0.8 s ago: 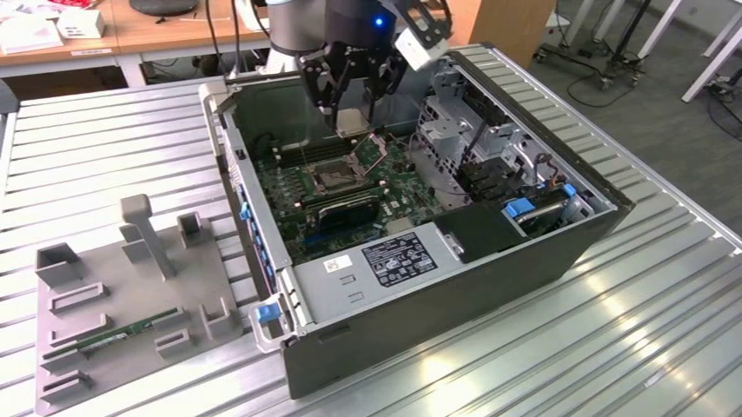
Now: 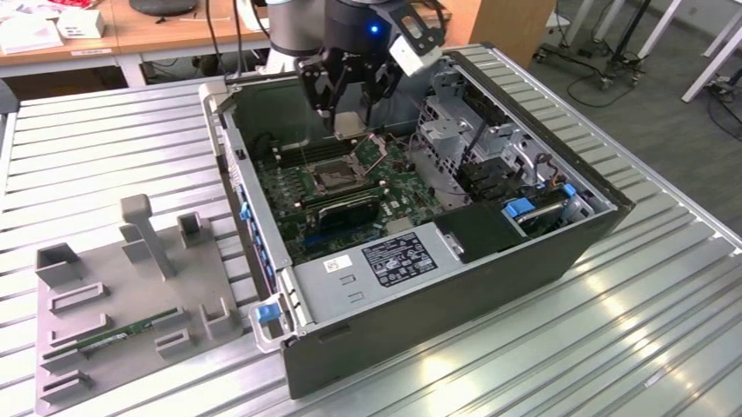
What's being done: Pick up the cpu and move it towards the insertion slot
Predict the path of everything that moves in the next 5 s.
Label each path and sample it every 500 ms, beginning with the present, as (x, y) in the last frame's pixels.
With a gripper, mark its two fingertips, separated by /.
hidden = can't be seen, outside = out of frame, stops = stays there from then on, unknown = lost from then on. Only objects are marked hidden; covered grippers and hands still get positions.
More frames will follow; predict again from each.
square silver CPU: (349, 123) (348, 125) (346, 128) (345, 130) (344, 132) (343, 133) stops
black robot gripper: (332, 132)/(368, 124) (330, 134)/(366, 127) (329, 136)/(364, 129) (328, 138)/(362, 131) (328, 140)/(361, 133) (327, 141)/(359, 134) stops

